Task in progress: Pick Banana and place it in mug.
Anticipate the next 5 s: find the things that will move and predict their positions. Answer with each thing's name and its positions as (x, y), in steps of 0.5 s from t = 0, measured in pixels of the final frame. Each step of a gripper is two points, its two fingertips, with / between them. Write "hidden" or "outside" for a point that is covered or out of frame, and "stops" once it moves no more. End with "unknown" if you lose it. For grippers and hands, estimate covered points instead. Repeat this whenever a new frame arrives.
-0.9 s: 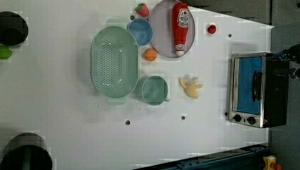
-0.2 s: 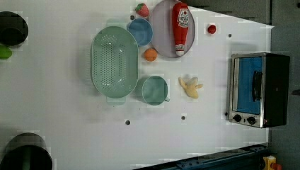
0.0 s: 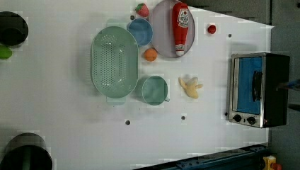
yellow peeled toy banana: (191, 88) (191, 88) (191, 88) (190, 90) (189, 90) (198, 94) (219, 97) (242, 100) (197, 106) (160, 105) (148, 98)
black robot gripper: (277, 87)/(288, 107) (213, 93)/(227, 102) (198, 89)/(203, 90) (190, 92)/(194, 93) (189, 91)/(191, 92) (198, 94)/(201, 95) (220, 98)/(222, 99) (243, 101)/(246, 103) (198, 107)/(201, 108) (161, 106)/(164, 107) (150, 97)/(155, 99)

